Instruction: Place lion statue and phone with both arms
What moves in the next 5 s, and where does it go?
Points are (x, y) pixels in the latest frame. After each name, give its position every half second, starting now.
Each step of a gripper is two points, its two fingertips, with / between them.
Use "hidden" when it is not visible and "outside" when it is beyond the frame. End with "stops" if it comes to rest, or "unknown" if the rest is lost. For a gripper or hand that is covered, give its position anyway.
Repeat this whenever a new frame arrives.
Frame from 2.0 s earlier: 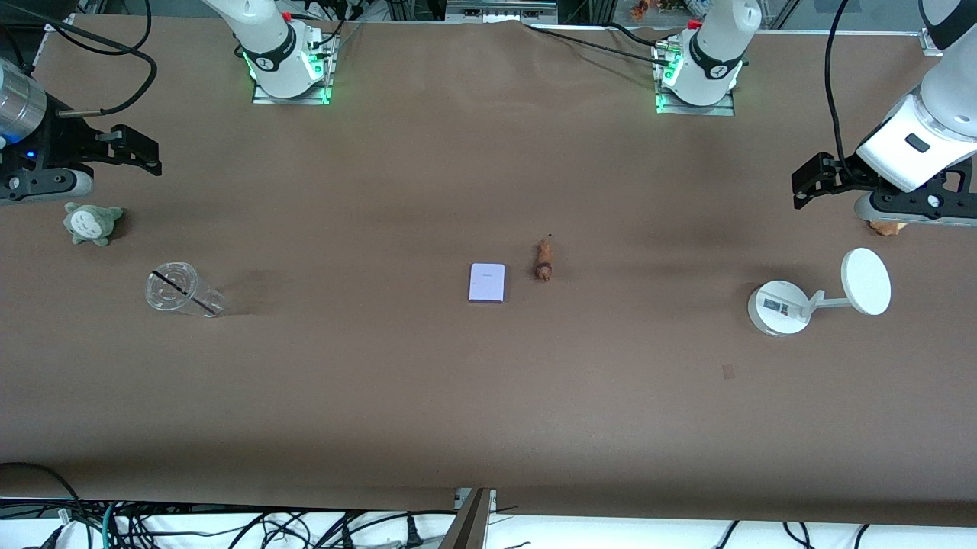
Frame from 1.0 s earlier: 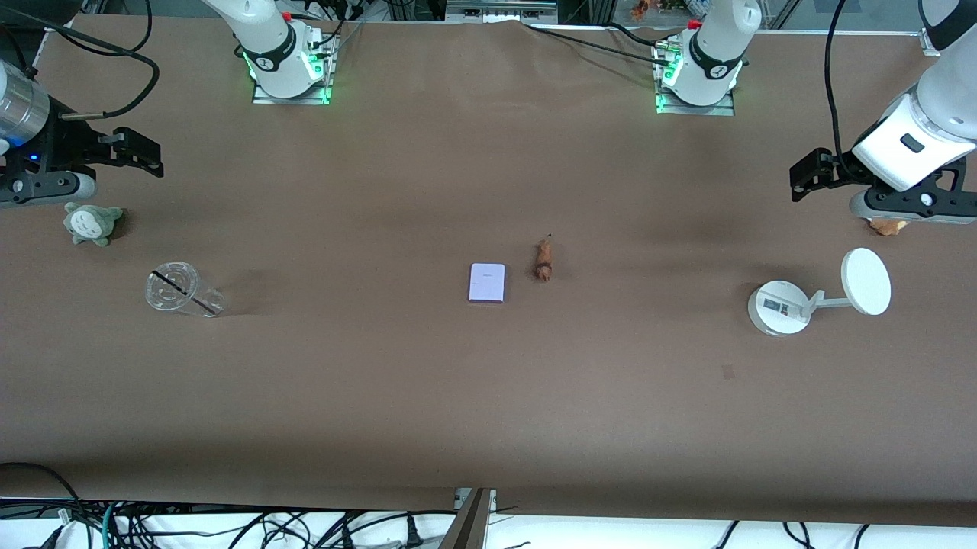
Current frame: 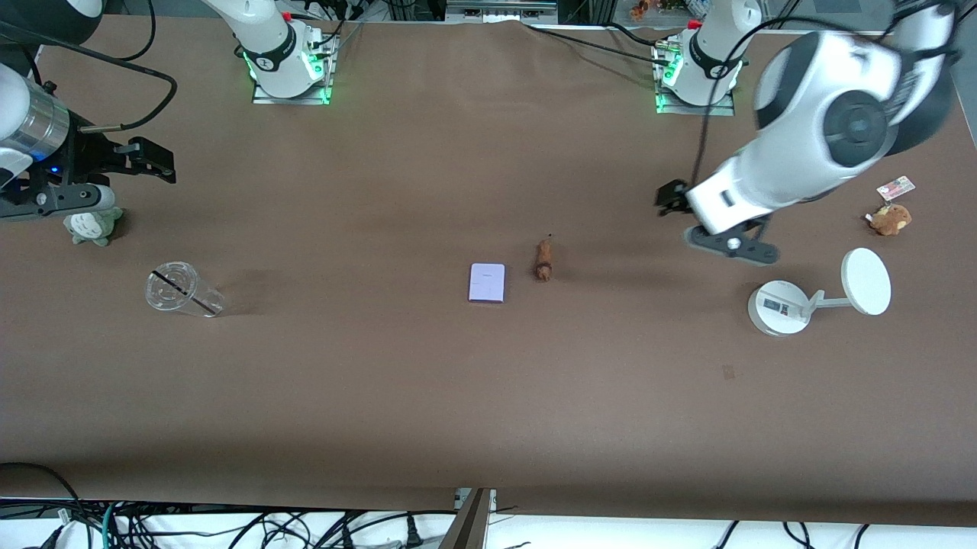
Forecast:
robot's left gripper: (663, 210)/(712, 224) (565, 244)/(608, 255) (526, 254)/(566, 263) (524, 258)/(557, 265) (550, 262)/(565, 265) (642, 264)/(659, 265) (707, 278)/(724, 281) (716, 290)/(731, 294) (701, 292)/(716, 297) (694, 291)/(719, 299) (697, 281)/(738, 294)
robot's right gripper: (111, 185)/(171, 178) (112, 187)/(172, 180) (112, 188)/(172, 181) (113, 188)/(172, 182) (115, 190)/(174, 183) (119, 190)/(178, 183) (194, 205)/(251, 199) (288, 233)/(340, 230) (362, 250)/(409, 252) (415, 271)/(458, 270) (460, 277)/(501, 277)

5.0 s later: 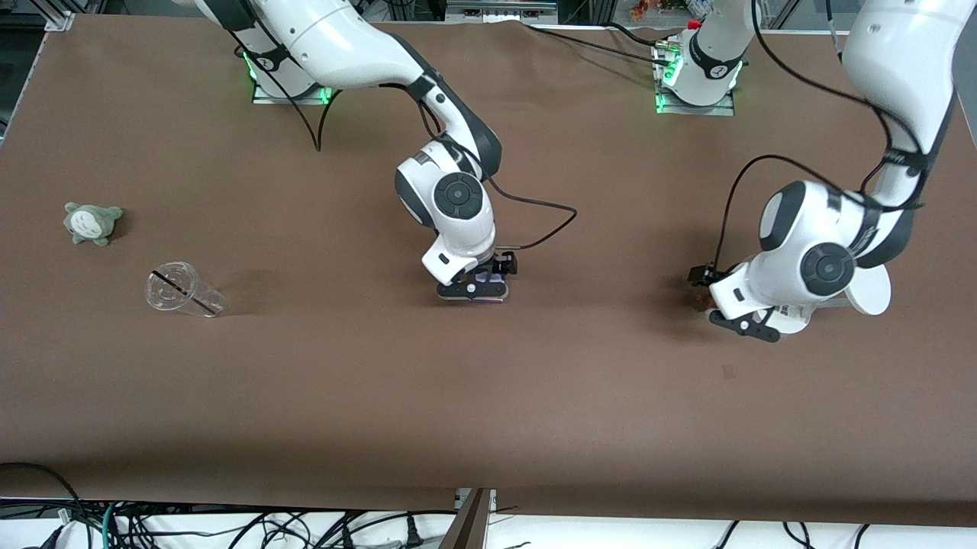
lavender folded phone: (487, 282) hidden hidden hidden hidden hidden (285, 256) (253, 269) (238, 289) (255, 300) (264, 306)
robot's left gripper: (695, 282)/(736, 295) (746, 259)/(800, 273) (804, 243)/(869, 246) (825, 229)/(885, 228) (821, 216)/(884, 213) (825, 208)/(888, 204) (820, 208)/(882, 204) (817, 208)/(879, 205) (813, 208)/(876, 205) stops
robot's right gripper: (459, 276)/(500, 276) (464, 285)/(504, 285) (465, 287)/(504, 287) (469, 290)/(503, 289) (467, 293)/(501, 293) (417, 278)/(458, 280) (300, 266)/(346, 265) (221, 272)/(265, 267) (215, 298)/(254, 293) (236, 309)/(272, 304) (246, 312)/(279, 308)

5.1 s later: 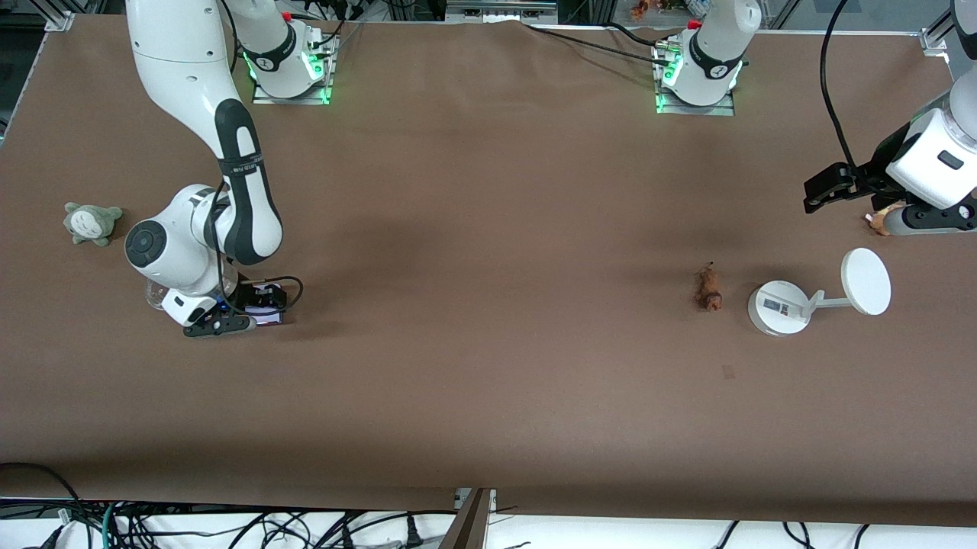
robot's right gripper: (247, 313)/(280, 308) (243, 313)/(282, 308) (242, 306)/(279, 300) (186, 271)/(227, 262) (147, 227)/(199, 219) (114, 198)/(173, 190) (121, 201)/(180, 192) (126, 201)/(184, 192) (111, 193)/(172, 184) (107, 182)/(165, 175) (96, 169)/(155, 163)

